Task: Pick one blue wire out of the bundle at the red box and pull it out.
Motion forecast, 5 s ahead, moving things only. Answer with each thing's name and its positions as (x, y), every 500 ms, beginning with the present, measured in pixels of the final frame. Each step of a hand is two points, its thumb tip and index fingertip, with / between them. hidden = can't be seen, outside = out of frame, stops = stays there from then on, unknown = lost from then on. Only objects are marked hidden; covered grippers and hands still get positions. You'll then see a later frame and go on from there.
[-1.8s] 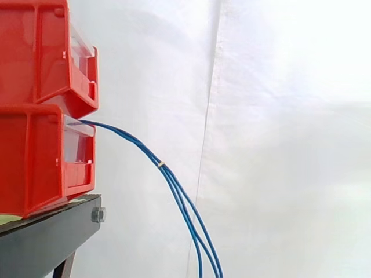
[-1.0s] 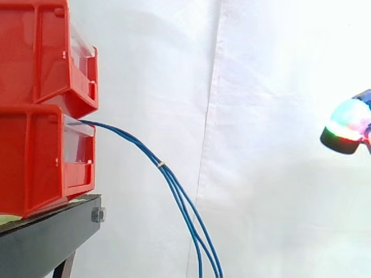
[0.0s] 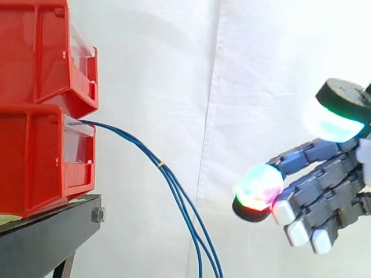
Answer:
five-fingered robot hand: (326, 122)/(255, 191) (305, 145)/(232, 207) (277, 163)/(209, 221) (259, 171)/(192, 226) (248, 173)/(181, 224) (229, 183)/(166, 230) (210, 185)/(150, 227) (204, 173)/(147, 214) (198, 161)/(144, 201) (193, 156)/(145, 194) (190, 153)/(148, 188)

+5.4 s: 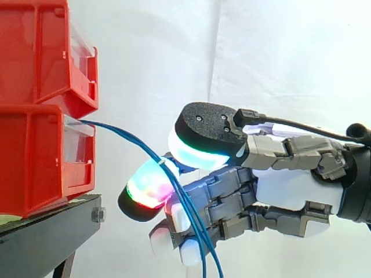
blue wire: (172, 175) (175, 175) (179, 174) (187, 166) (204, 159) (202, 164) (212, 161) (235, 131) (245, 116) (246, 116) (239, 120)
blue wire: (173, 175) (176, 175) (180, 174) (187, 165) (204, 157) (202, 163) (212, 159) (235, 129) (246, 110) (249, 104) (240, 114)
blue wire: (169, 175) (172, 175) (174, 174) (180, 167) (201, 159) (200, 165) (209, 160) (225, 129) (234, 109) (237, 101) (230, 111)
five-fingered robot hand: (187, 150)/(150, 184) (181, 162)/(152, 183) (181, 159)/(155, 181) (176, 140)/(151, 164) (192, 131)/(169, 158) (203, 146)/(179, 169) (204, 134)/(181, 159) (199, 96)/(177, 125) (199, 75)/(175, 110) (204, 70)/(176, 109) (206, 78)/(176, 109)

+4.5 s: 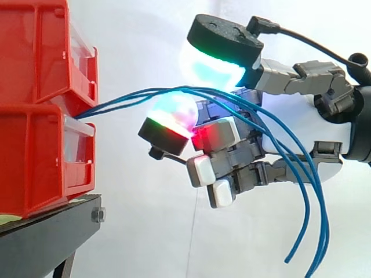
blue wire: (246, 116) (239, 120) (233, 125) (240, 120) (244, 118) (241, 120) (242, 121) (242, 120) (241, 120) (245, 116) (243, 117)
blue wire: (249, 104) (240, 114) (231, 124) (242, 113) (245, 112) (232, 125) (221, 135) (201, 152) (182, 170) (179, 171) (179, 171)
blue wire: (237, 101) (230, 111) (224, 120) (231, 108) (232, 107) (223, 121) (219, 122) (220, 123) (221, 124) (231, 103) (229, 109)
five-fingered robot hand: (204, 70)/(176, 109) (206, 78)/(176, 109) (208, 86)/(176, 110) (205, 74)/(179, 108) (203, 72)/(182, 108) (207, 87)/(180, 109) (211, 91)/(179, 109) (208, 89)/(181, 109) (205, 86)/(183, 109) (204, 72)/(182, 107) (200, 74)/(182, 108)

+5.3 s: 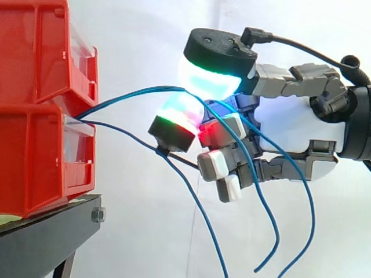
blue wire: (242, 118) (244, 116) (244, 115) (245, 111) (246, 107) (245, 106) (239, 110) (248, 104) (251, 103) stops
blue wire: (223, 123) (230, 104) (228, 117) (228, 117) (229, 112) (225, 113) (211, 122) (226, 96) (214, 106) (195, 125) (176, 145)
five-fingered robot hand: (202, 82)/(184, 108) (200, 61)/(182, 108) (199, 76)/(186, 108) (197, 76)/(187, 104) (195, 71)/(187, 100) (196, 70)/(184, 98) (199, 76)/(176, 98) (194, 61)/(180, 97) (195, 57)/(180, 96) (196, 57)/(180, 96) (198, 56)/(180, 95)

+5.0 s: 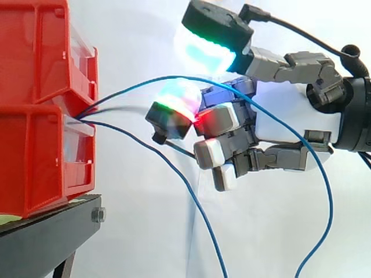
blue wire: (253, 103) (252, 103) (251, 103) (248, 107) (250, 114) (264, 108) (249, 96) (241, 89) stops
blue wire: (177, 171) (174, 173) (172, 174) stops
blue wire: (176, 145) (172, 158) (168, 170) (167, 175) stops
five-fingered robot hand: (198, 56)/(180, 95) (195, 59)/(181, 95) (191, 62)/(182, 94) (190, 64)/(183, 95) (190, 70)/(184, 99) (206, 72)/(201, 101) (242, 74)/(239, 103) (263, 75)/(262, 104) stops

